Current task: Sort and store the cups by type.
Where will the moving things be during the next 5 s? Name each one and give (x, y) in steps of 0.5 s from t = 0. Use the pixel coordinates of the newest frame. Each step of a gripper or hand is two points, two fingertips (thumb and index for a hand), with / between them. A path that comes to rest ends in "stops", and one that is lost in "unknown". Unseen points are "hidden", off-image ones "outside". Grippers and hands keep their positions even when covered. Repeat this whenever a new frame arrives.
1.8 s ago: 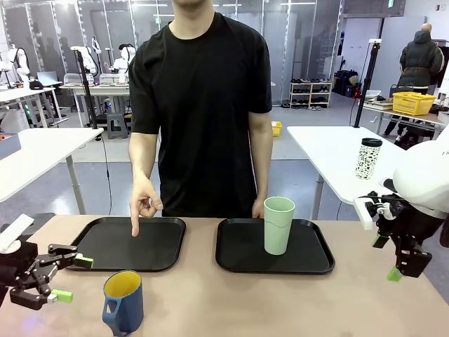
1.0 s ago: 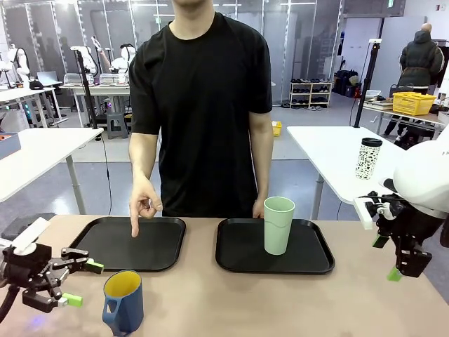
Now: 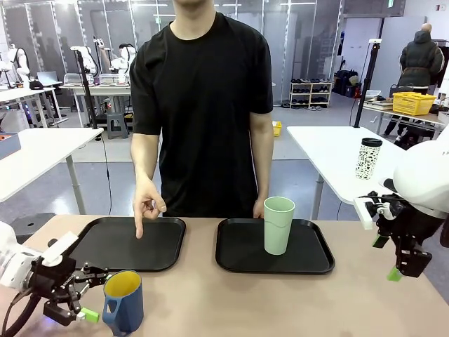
blue mug with yellow interior: (123, 303) (124, 303) (124, 304) (124, 304) (126, 303) (127, 303) (128, 302) (118, 283) (101, 259) (99, 249) (107, 239)
hand on the left: (164, 210)/(139, 237) (166, 211)/(141, 238) (165, 211)/(140, 237) (165, 210)/(140, 237) (164, 210)/(140, 236) (163, 210)/(139, 237) (175, 185)/(171, 191) (160, 212)/(157, 218) (162, 217)/(158, 224) stops
robot's left gripper: (100, 318)/(120, 287) (106, 325)/(127, 295) (113, 323)/(133, 293) (120, 323)/(140, 293) (127, 317)/(147, 287) (133, 319)/(150, 295) (139, 317)/(150, 302) (129, 299)/(144, 277) (109, 267)/(122, 247) (109, 268)/(123, 248) (115, 258)/(127, 240)

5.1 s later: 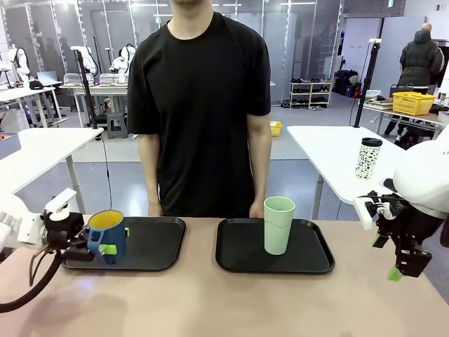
blue mug with yellow interior: (108, 237) (114, 224) (115, 221) (115, 224) (117, 227) (118, 228) (120, 230) (119, 230) (111, 230) (106, 229) (105, 229)
black tray: (126, 244) (126, 244) (126, 244) (126, 244) (126, 244) (126, 244) (126, 244) (124, 244) (116, 243) (110, 242) (109, 242)
robot's left gripper: (117, 252)/(128, 235) (126, 231)/(134, 217) (125, 230)/(132, 216) (124, 232)/(131, 219) (126, 235)/(133, 222) (126, 236)/(133, 222) (123, 238)/(132, 221) (122, 237)/(131, 220) (115, 237)/(123, 221) (112, 238)/(119, 221) (106, 240)/(111, 224)

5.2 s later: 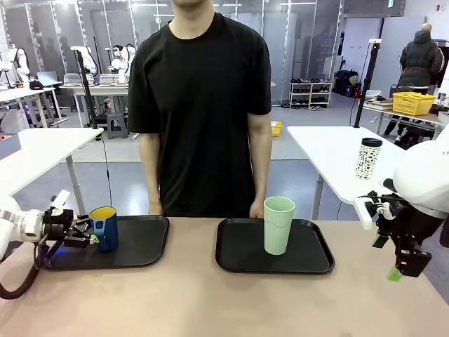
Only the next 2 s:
robot's left gripper: (104, 239)/(109, 222) (93, 240)/(98, 223) (75, 242)/(80, 224) (69, 242)/(73, 223) (70, 243)/(73, 224)

